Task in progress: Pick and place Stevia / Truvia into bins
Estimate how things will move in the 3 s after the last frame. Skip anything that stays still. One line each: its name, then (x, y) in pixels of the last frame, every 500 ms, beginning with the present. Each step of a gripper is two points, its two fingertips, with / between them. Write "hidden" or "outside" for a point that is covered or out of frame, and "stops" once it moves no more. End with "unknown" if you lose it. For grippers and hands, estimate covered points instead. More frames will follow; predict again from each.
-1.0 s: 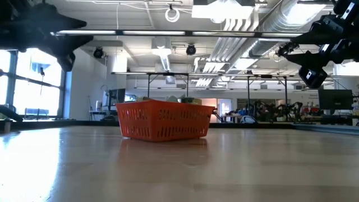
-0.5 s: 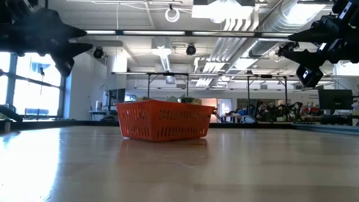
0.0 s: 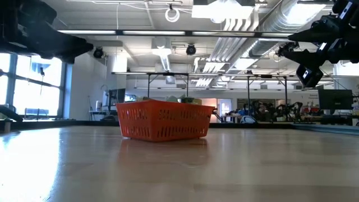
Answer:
robot's left gripper: (92, 46)/(84, 41) (93, 38)/(85, 33) (92, 43)/(85, 38) stops
robot's right gripper: (287, 42)/(281, 56) (286, 47)/(278, 53) stops

